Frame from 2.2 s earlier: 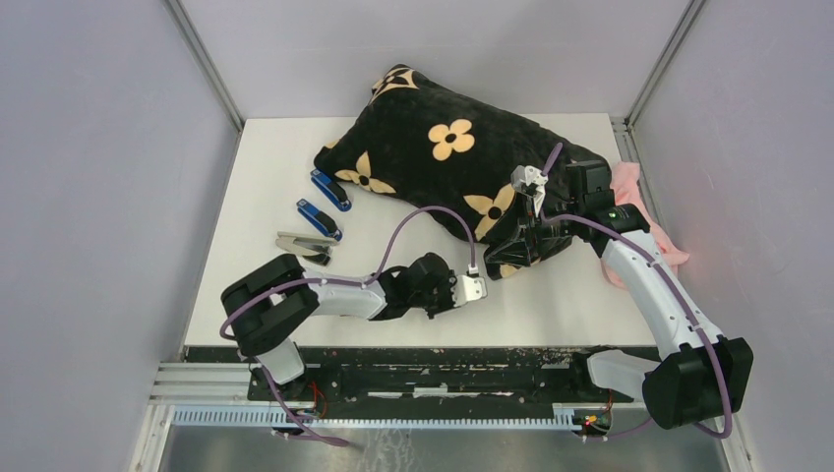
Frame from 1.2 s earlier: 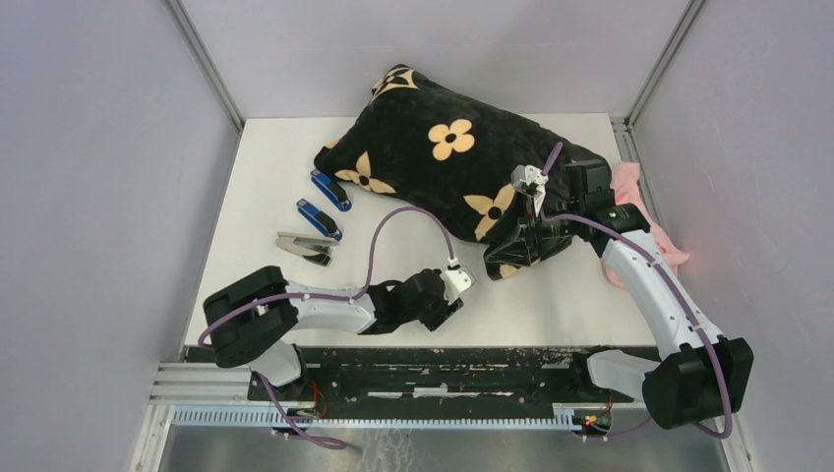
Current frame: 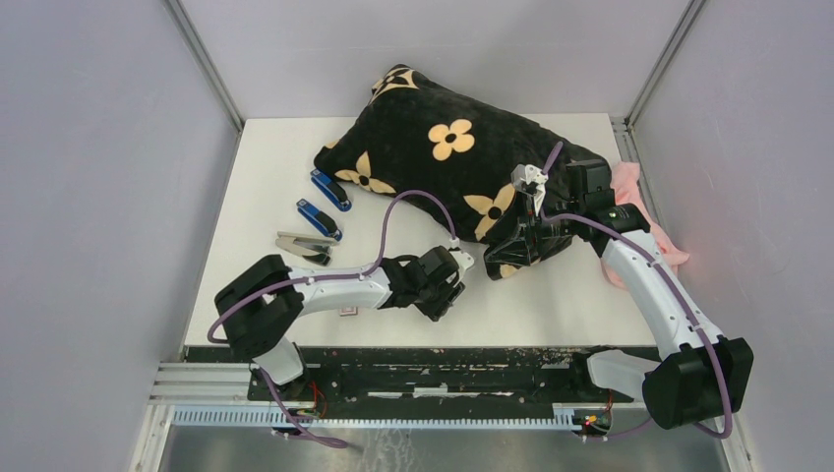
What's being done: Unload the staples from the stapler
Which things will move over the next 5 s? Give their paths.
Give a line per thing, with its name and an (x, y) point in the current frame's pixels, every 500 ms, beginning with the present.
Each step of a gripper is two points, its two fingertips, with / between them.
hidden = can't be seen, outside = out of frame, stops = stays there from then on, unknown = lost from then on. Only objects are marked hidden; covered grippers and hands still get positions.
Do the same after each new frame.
robot's left gripper: (433, 300)/(445, 311) (436, 304)/(444, 313) (441, 306)/(445, 310) (445, 308)/(447, 311) (441, 291)/(443, 293) (447, 266)/(448, 268) (448, 261)/(448, 263) (447, 262)/(447, 263) (447, 262)/(447, 265) (397, 250)/(413, 263) (351, 235)/(381, 245)
robot's right gripper: (486, 256)/(486, 234) (486, 256)/(486, 234) (486, 256)/(485, 234) (486, 256)/(485, 234) (484, 252)/(484, 232) (456, 247)/(457, 235) (449, 252)/(447, 244) (449, 253)/(447, 247) (449, 251)/(448, 249) (449, 250)/(449, 248) (429, 268)/(431, 265)

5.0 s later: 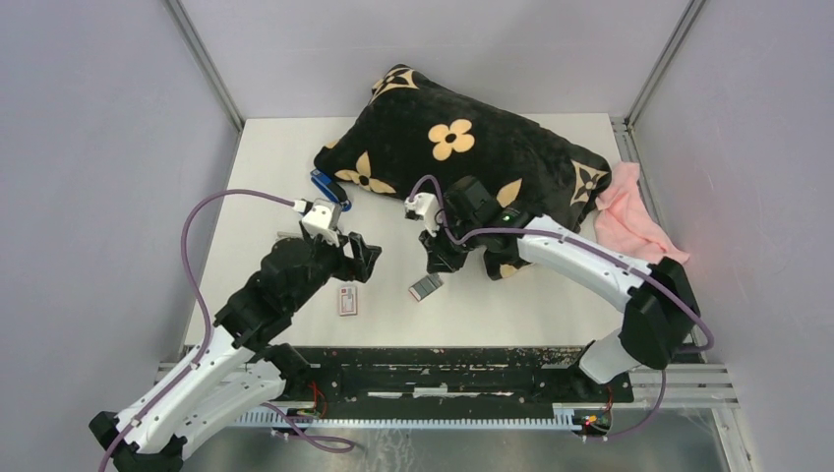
robot's left gripper: (349, 236)/(379, 246) (332, 237)/(363, 245) (338, 238)/(367, 246) (339, 238)/(369, 247) (339, 238)/(368, 247) (340, 239)/(369, 248) (340, 239)/(370, 248) (340, 239)/(369, 247) (340, 239)/(369, 247) (341, 239)/(371, 248) (349, 242)/(378, 252)

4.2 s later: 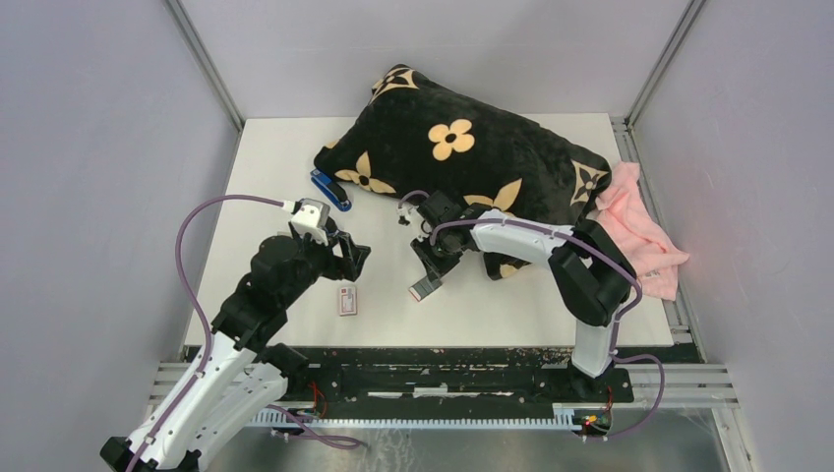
red and white staple box sleeve: (347, 300) (347, 300) (347, 300) (347, 300) (347, 300) (347, 300) (347, 300) (351, 301) (361, 297) hidden (362, 293)
robot's left gripper: (339, 239)/(369, 247) (344, 240)/(373, 249) (354, 246)/(382, 255) (351, 247)/(379, 253) (340, 277)/(364, 268) (329, 301)/(346, 288) (337, 307)/(350, 294) (342, 310)/(354, 298) (359, 306)/(368, 298) (374, 295)/(389, 293) (353, 276)/(384, 277)

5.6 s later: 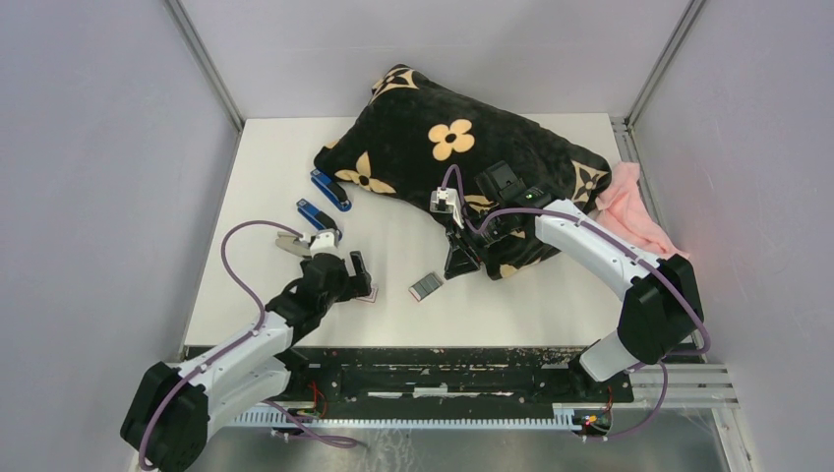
red and white staple box sleeve: (364, 292) (364, 292) (364, 292) (367, 292) (375, 291) (381, 291) (381, 291) stops
robot's left gripper: (336, 281)/(368, 276) (345, 287)/(372, 283) (348, 290)/(373, 285) (349, 292)/(372, 287) (355, 288)/(374, 284) (366, 286)/(383, 284) (364, 290)/(381, 288) stops
robot's right gripper: (445, 275)/(445, 270) (445, 275)/(445, 270) (445, 275)/(445, 270) (445, 276)/(446, 270) (446, 276)/(446, 270) (463, 308)/(452, 272) (448, 304)/(426, 275) (437, 299)/(421, 275) (435, 297)/(425, 280) stops

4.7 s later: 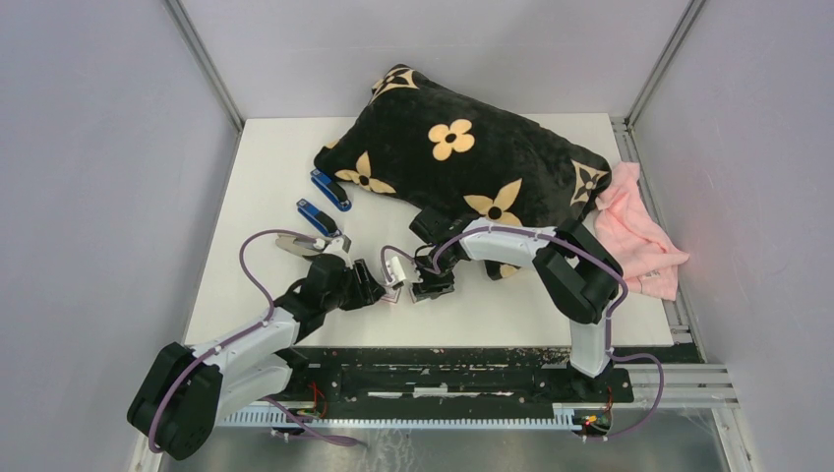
small tray of staples: (424, 291) (416, 296) (412, 297) (412, 295) (412, 289) (410, 286) stops
robot's left gripper: (368, 294)/(384, 290) (368, 293)/(383, 290) (368, 293)/(381, 290) (368, 292)/(381, 289) (368, 291)/(381, 288) (369, 290)/(381, 287) (366, 291)/(381, 288) (351, 290)/(378, 283) (351, 288)/(376, 281) (355, 284)/(376, 279) (359, 280)/(378, 277)

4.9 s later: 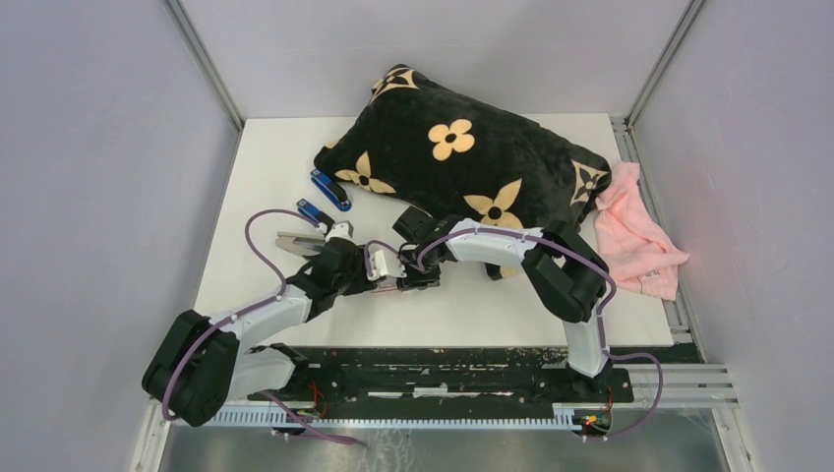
robot's left gripper: (358, 280)/(377, 277) (363, 279)/(380, 276) (366, 280)/(382, 277) (371, 279)/(384, 277) (374, 280)/(385, 278) (376, 278)/(387, 277) stops

